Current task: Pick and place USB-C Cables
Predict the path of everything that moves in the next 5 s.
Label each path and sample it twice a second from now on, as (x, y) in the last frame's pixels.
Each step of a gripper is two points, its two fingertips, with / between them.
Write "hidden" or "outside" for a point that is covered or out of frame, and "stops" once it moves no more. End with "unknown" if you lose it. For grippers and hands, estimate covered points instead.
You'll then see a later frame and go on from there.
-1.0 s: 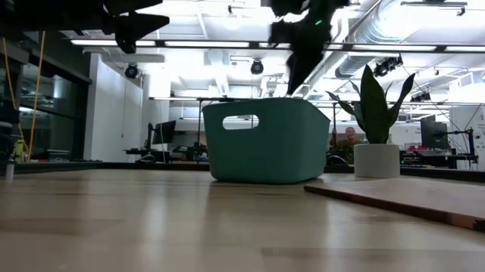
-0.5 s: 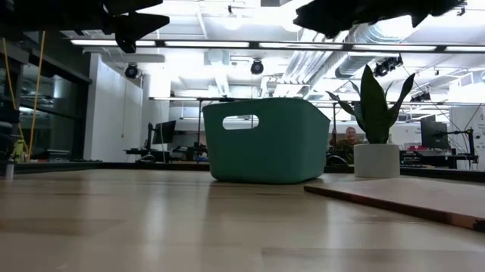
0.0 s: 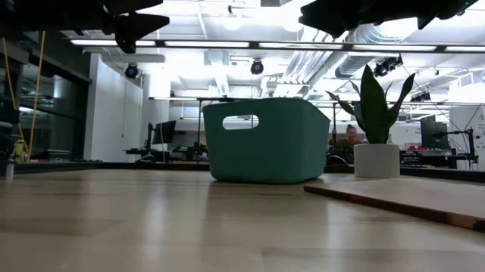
robot's left gripper: (170, 19)/(166, 4) (170, 22)/(166, 5) (139, 4)/(139, 3) (124, 30)/(124, 30) (128, 60)/(128, 60) stops
robot's right gripper: (300, 12)/(297, 20) (300, 12)/(297, 21) (301, 19)/(298, 27) (302, 23)/(299, 31) (304, 30)/(300, 39) (333, 49)/(333, 50) (363, 49)/(363, 49) (373, 68)/(373, 68) (381, 70)/(381, 70) stops

